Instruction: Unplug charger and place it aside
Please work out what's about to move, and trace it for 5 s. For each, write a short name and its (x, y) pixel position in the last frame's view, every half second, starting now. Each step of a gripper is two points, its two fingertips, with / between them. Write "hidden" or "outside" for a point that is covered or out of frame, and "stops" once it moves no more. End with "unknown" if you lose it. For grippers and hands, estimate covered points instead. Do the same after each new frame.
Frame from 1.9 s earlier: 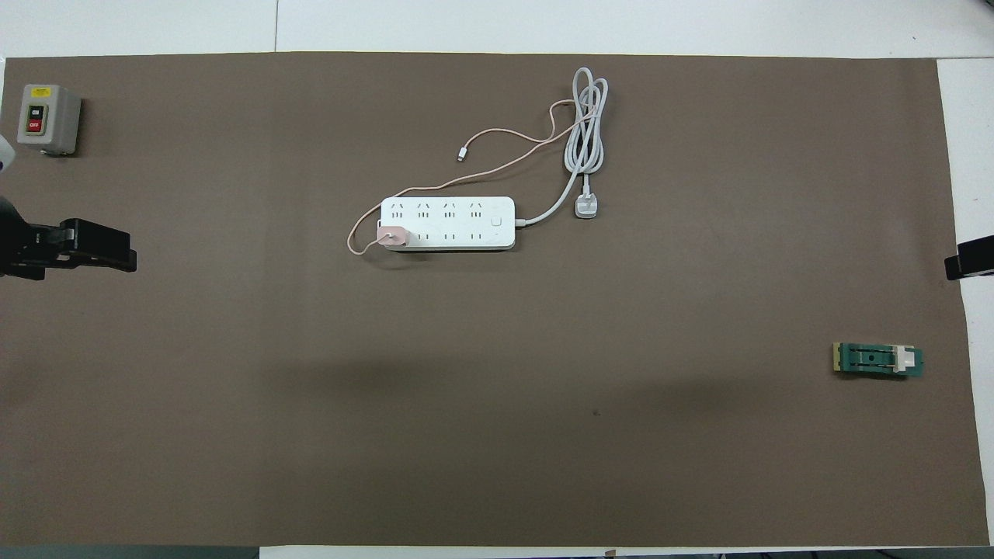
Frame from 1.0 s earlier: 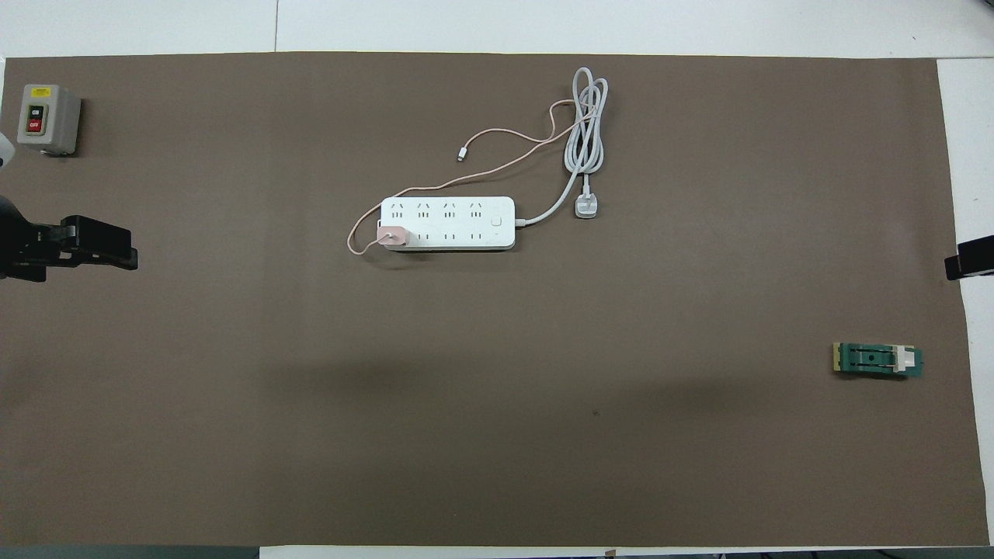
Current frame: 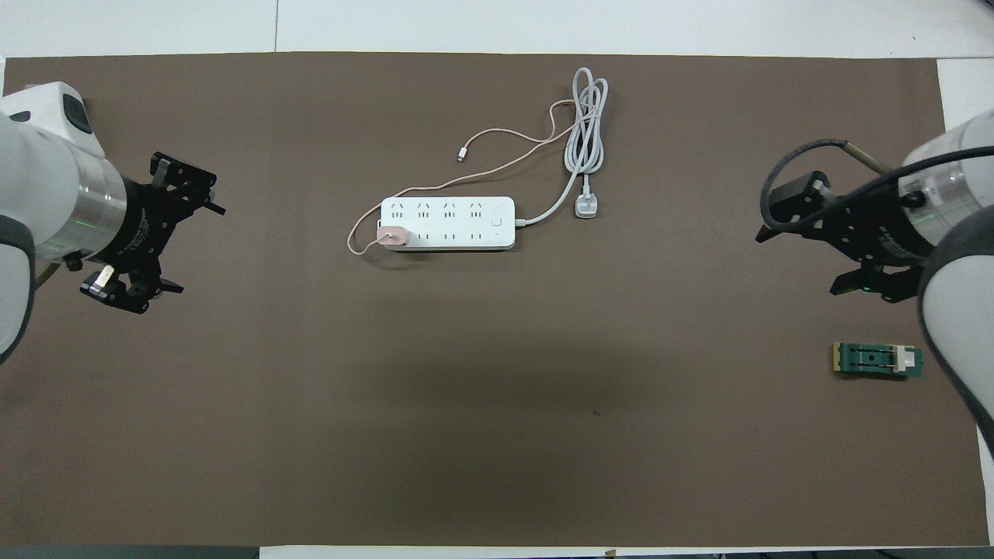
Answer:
robot's left gripper: (211, 210)/(172, 282) (279, 194)/(269, 261) (323, 203)/(322, 266) (343, 222)/(340, 282) (359, 221)/(355, 279) (364, 212)/(361, 269) (370, 203)/(368, 259) stops
robot's right gripper: (834, 283)/(764, 236) (680, 271)/(637, 212) (589, 259)/(567, 199) (536, 257)/(526, 200) (507, 261)/(501, 206) (507, 261)/(500, 208) (513, 259)/(505, 207) (511, 256)/(502, 204) (512, 250)/(504, 198) (508, 247)/(499, 197) (502, 245)/(494, 197)

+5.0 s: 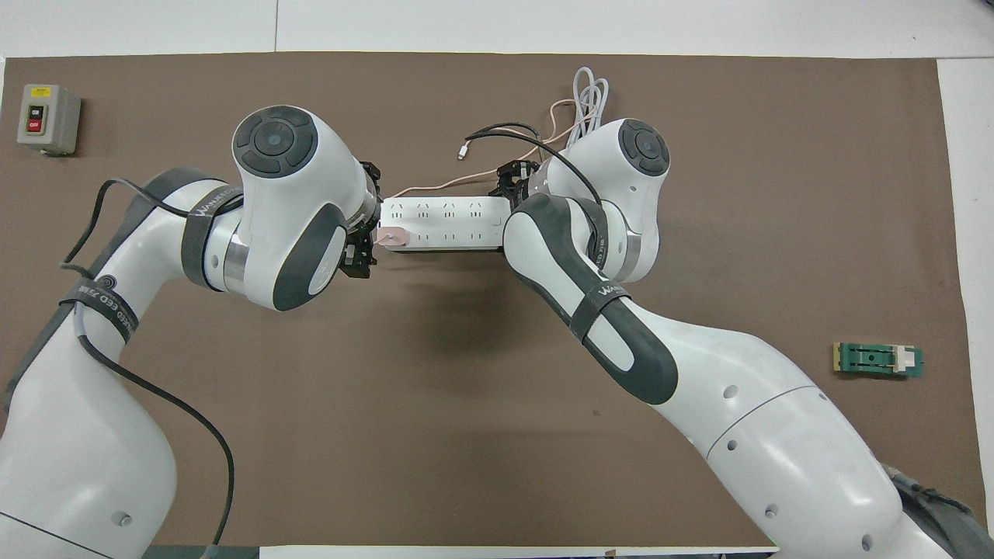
robot's left gripper: (374, 201)/(368, 258) (376, 202)/(370, 259) (379, 205)/(373, 260) (385, 206)/(379, 261) (386, 210)/(381, 259) (386, 217)/(383, 254) (387, 224)/(385, 242) (387, 224)/(386, 242) (387, 224)/(385, 242) (386, 222)/(383, 241) (378, 228)/(374, 248)

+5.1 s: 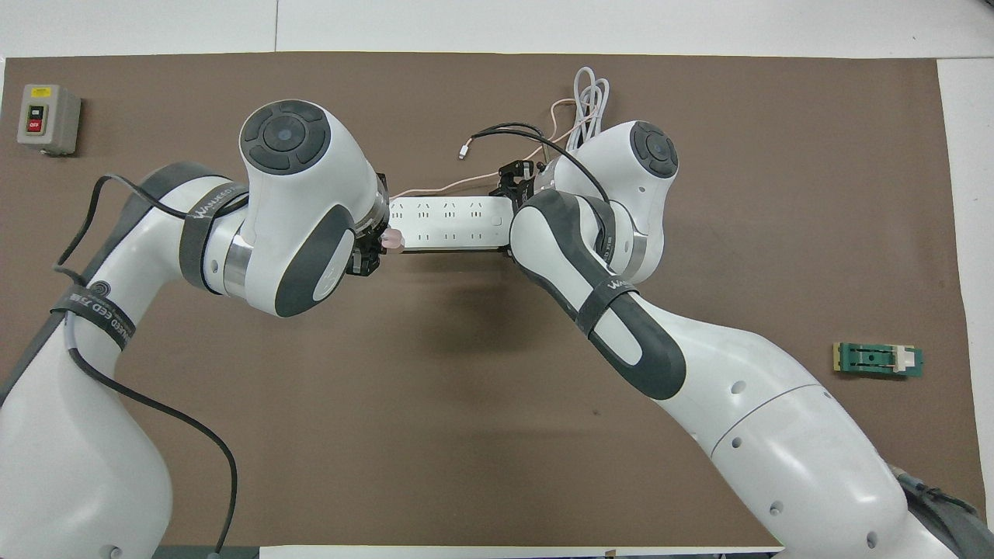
pink charger: (387, 239) (345, 228) (308, 225) (177, 243) (127, 266) (117, 291) (158, 305) (185, 314) (203, 323) (221, 333) (230, 337)
robot's left gripper: (375, 227)/(370, 247) (343, 216)/(332, 236) (267, 215)/(248, 233) (176, 228)/(151, 242) (63, 248)/(35, 258) (123, 278)/(99, 285) (165, 293)/(143, 293) (188, 305)/(169, 304) (208, 313)/(191, 311) (230, 326)/(214, 324) (235, 329)/(218, 327)
robot's right gripper: (503, 245)/(495, 197) (503, 246)/(495, 196) (503, 246)/(495, 195) (505, 241)/(495, 189) (515, 243)/(499, 185) (589, 247)/(566, 184) (688, 240)/(650, 180) (797, 229)/(738, 187) (910, 206)/(834, 197) (991, 249)/(904, 246) outside/(942, 268)

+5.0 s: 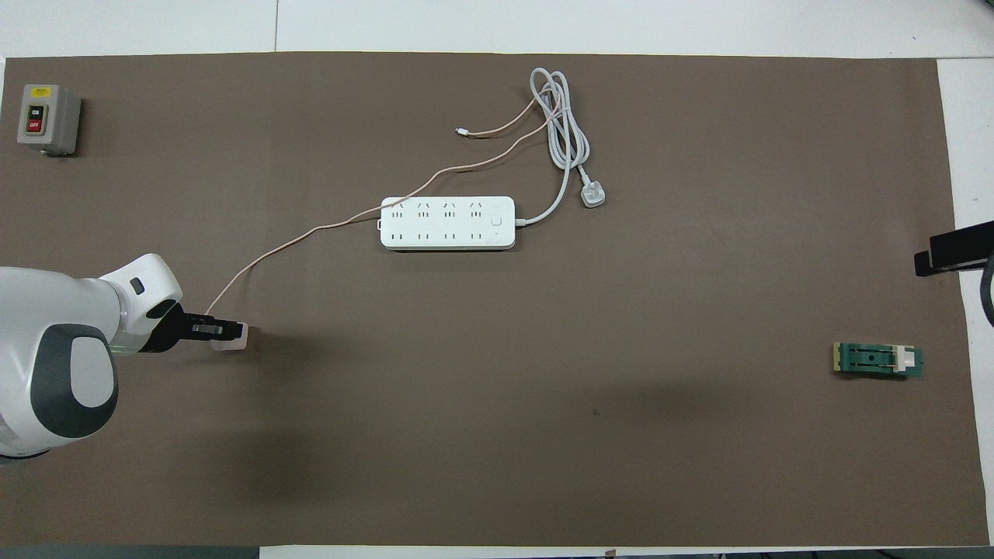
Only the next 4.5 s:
robot's left gripper: (235, 329)/(218, 327) (237, 334)/(211, 331) (213, 335)/(166, 331) (136, 315)/(83, 310) (57, 272)/outside (20, 259)/outside (96, 255)/(10, 259) (104, 264)/(20, 268) (110, 273)/(27, 276) (109, 273)/(26, 276)
robot's right gripper: outside/(942, 268) outside/(957, 258) stops

